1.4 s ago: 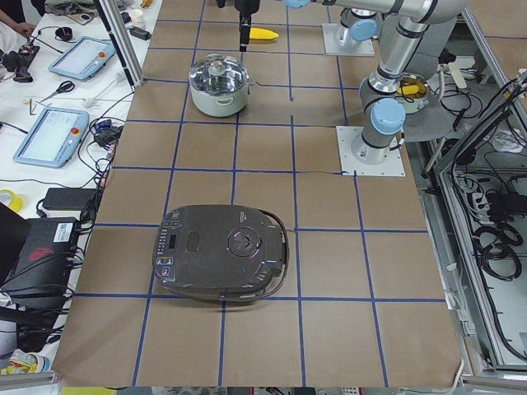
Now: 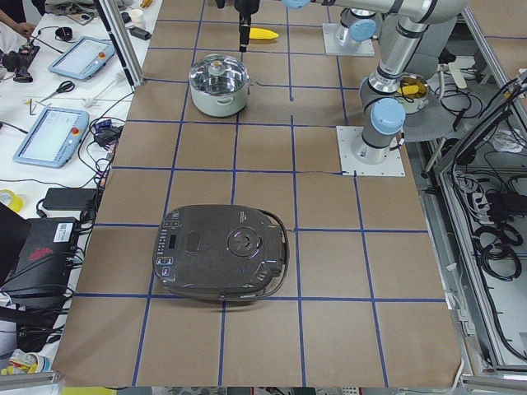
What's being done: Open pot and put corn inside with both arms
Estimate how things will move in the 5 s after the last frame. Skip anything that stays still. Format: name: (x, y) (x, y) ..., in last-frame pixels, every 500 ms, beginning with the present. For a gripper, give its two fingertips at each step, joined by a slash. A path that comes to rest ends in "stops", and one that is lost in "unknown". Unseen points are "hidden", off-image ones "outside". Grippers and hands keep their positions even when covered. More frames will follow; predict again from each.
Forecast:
glass pot lid: (218, 73) (218, 73) (218, 73) (218, 73) (218, 73) (218, 73) (218, 73) (217, 73) (217, 94) (217, 116) (218, 136)
yellow corn cob: (260, 34) (260, 34) (260, 34) (260, 34) (260, 34) (260, 34) (260, 34) (260, 34) (247, 30) (233, 25) (221, 24)
left gripper: (243, 51)/(244, 43) (239, 51)/(240, 43) (236, 52)/(237, 43) (229, 56)/(230, 47) (219, 65)/(220, 56) (214, 69)/(215, 61) (213, 70)/(214, 62) (212, 70)/(213, 64) (212, 91)/(213, 85) (211, 113)/(212, 107) (211, 133)/(212, 127)
right gripper: outside outside outside outside outside (258, 34)/(258, 27) (258, 35)/(258, 29) (258, 36)/(258, 31) (244, 33)/(244, 27) (230, 29)/(230, 23) (218, 28)/(218, 22)

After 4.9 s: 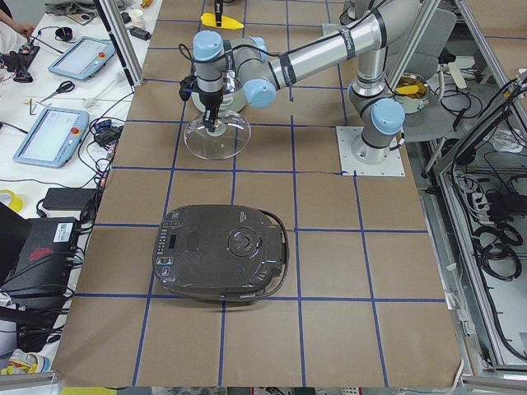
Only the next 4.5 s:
glass pot lid: (217, 134) (221, 146) (225, 157) (229, 168) stops
yellow corn cob: (221, 21) (221, 39) (220, 56) (219, 74) (219, 84) hidden hidden hidden (219, 86) (219, 86)
left gripper: (211, 132)/(212, 126) (215, 143)/(216, 137) (220, 155)/(221, 148) (224, 166)/(225, 159) (223, 169)/(224, 160) (211, 160)/(213, 149) (213, 128)/(216, 118) (225, 86)/(227, 77) (236, 48)/(237, 40) (238, 48)/(239, 40)
right gripper: (218, 26)/(218, 20) (218, 43)/(218, 37) (218, 61)/(217, 55) (217, 79)/(217, 72) (217, 65)/(216, 58) (224, 22)/(224, 17) outside outside outside outside

